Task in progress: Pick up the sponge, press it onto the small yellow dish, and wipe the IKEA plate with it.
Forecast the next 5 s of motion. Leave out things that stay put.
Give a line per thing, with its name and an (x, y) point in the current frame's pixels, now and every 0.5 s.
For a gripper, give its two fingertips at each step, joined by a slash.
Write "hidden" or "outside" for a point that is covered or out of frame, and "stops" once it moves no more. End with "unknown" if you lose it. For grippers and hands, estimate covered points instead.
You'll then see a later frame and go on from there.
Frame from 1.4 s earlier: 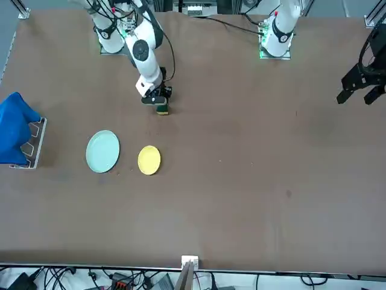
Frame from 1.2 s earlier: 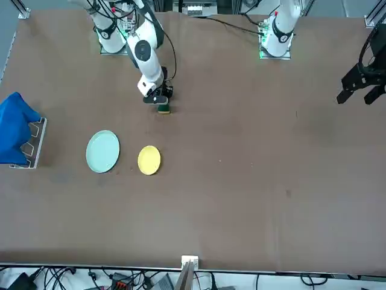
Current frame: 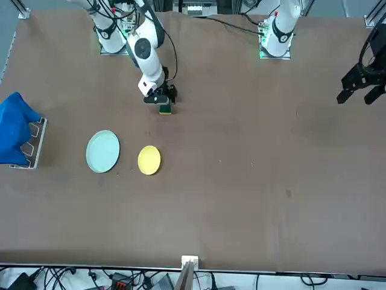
left gripper: (157, 102)/(175, 103) (156, 101)/(175, 102) (153, 101)/(172, 101) (128, 105)/(149, 106) (85, 111)/(108, 114) (37, 118)/(63, 123) (20, 115)/(46, 120) (27, 106)/(53, 111) (31, 106)/(57, 109) stops

